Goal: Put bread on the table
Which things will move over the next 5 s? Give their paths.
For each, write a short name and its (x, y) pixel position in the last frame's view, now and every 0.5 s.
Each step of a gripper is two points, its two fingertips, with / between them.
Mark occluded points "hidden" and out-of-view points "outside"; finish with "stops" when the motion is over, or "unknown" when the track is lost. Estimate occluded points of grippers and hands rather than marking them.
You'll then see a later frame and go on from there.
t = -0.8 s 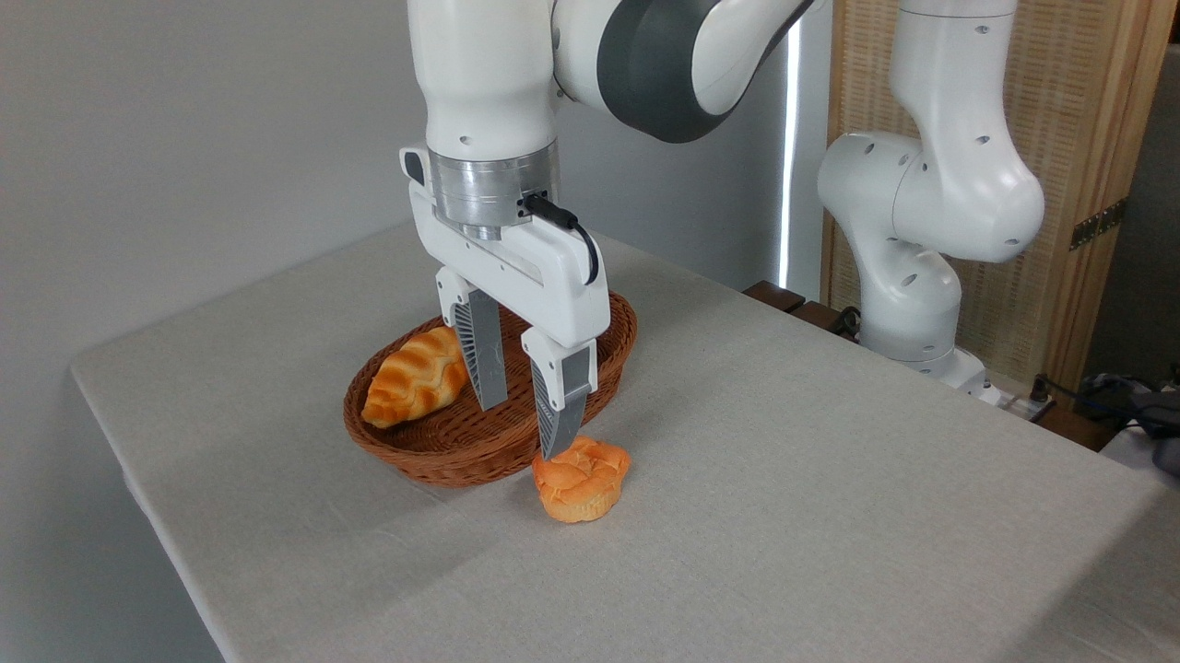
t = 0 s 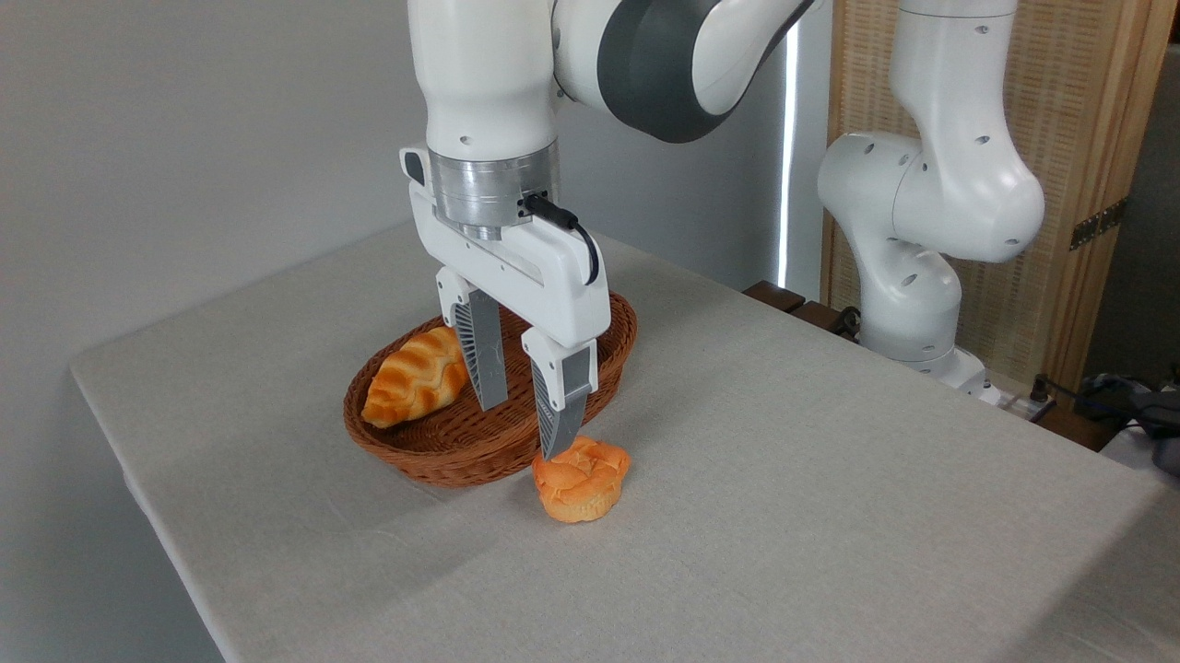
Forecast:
robot gripper: (492, 407)/(551, 459) (492, 407)/(551, 459) (490, 406)/(548, 458) (471, 398)/(527, 450) (420, 383)/(477, 426) (382, 371)/(439, 408) (391, 374)/(448, 410) (402, 378)/(452, 411) (416, 385)/(438, 403) stops

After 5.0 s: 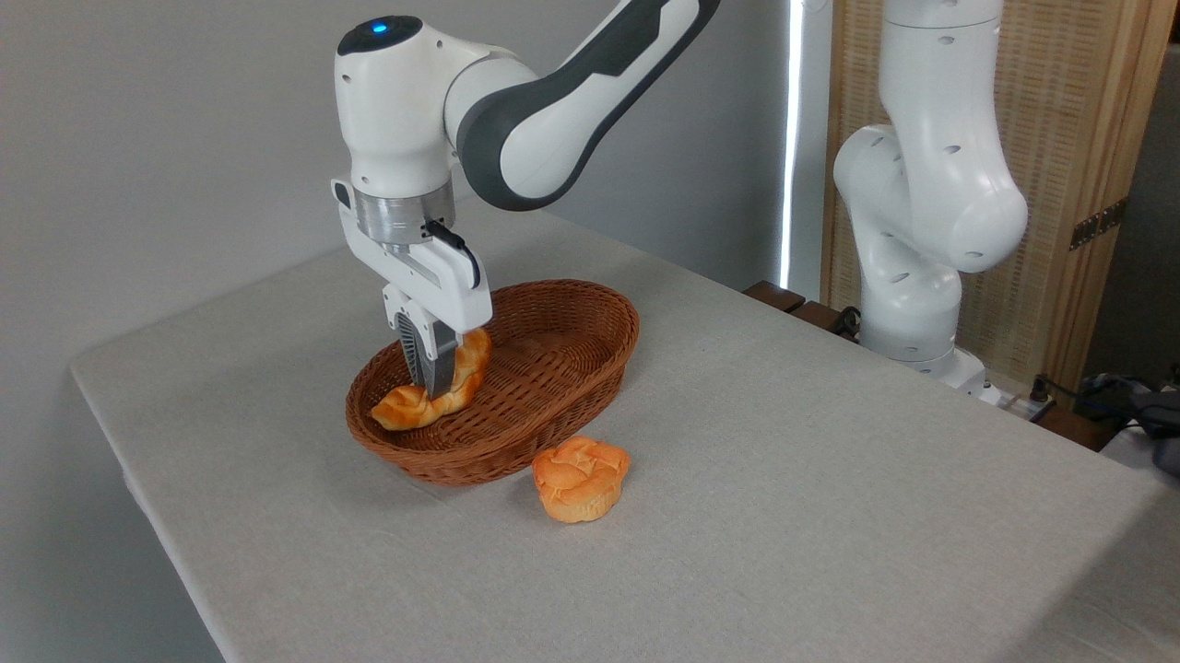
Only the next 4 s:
long golden bread: (437, 385) (448, 367) (465, 362) (510, 410) (583, 443) (590, 588) (584, 617) stops
robot gripper: (422, 387)/(435, 398) (427, 363)/(440, 374) (439, 354)/(452, 365) (482, 399)/(497, 412) (550, 433)/(565, 448) (552, 430)/(610, 478) (538, 418)/(604, 476) (506, 409)/(574, 462) (470, 400)/(540, 448)

